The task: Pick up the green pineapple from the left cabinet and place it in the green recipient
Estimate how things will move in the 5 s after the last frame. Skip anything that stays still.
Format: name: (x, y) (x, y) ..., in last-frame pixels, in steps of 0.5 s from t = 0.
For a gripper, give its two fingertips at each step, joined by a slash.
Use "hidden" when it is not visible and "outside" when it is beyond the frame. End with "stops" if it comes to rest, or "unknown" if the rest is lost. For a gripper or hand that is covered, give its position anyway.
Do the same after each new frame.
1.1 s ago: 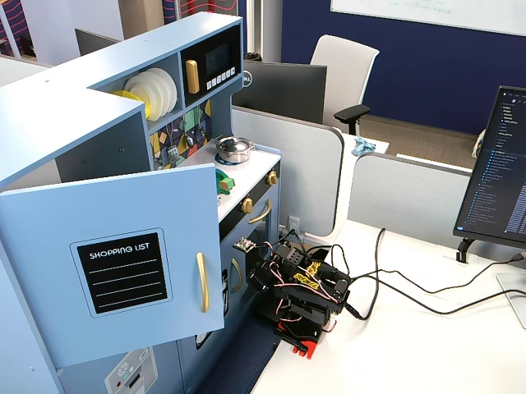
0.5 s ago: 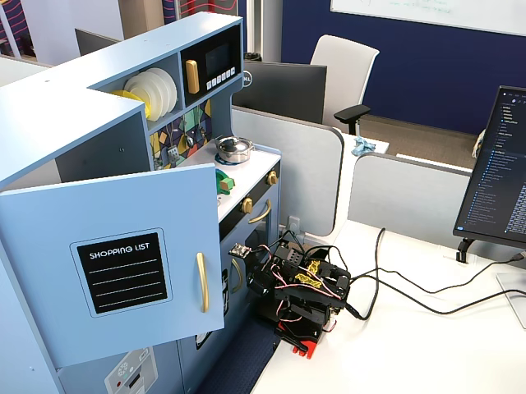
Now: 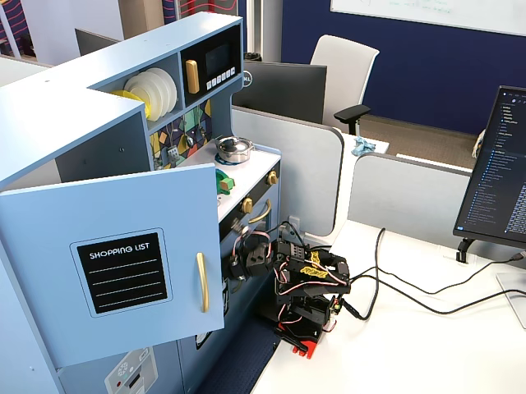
black robot gripper: (215, 287)/(217, 283) (190, 272)/(191, 267) (176, 279)/(176, 267) (163, 281)/(163, 263) (149, 283)/(149, 263) (136, 284)/(136, 263) (132, 283)/(132, 264) (128, 282)/(128, 264) (123, 283)/(123, 269) (119, 285)/(119, 271) (141, 286)/(141, 273)

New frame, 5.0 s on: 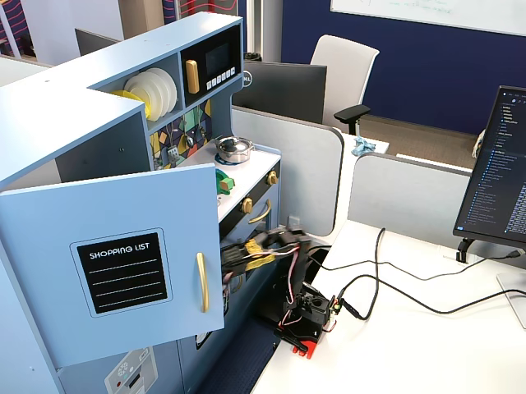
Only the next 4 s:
green toy pineapple: hidden hidden (226, 192) (195, 163) (176, 162) (166, 167) hidden hidden hidden
black robot gripper: (141, 286)/(141, 273) (189, 243)/(192, 229) (217, 204)/(223, 189) (185, 174)/(193, 163) (167, 174)/(176, 163) (161, 179)/(170, 166) (166, 178)/(175, 164) (181, 197)/(188, 184) (212, 243)/(214, 237)

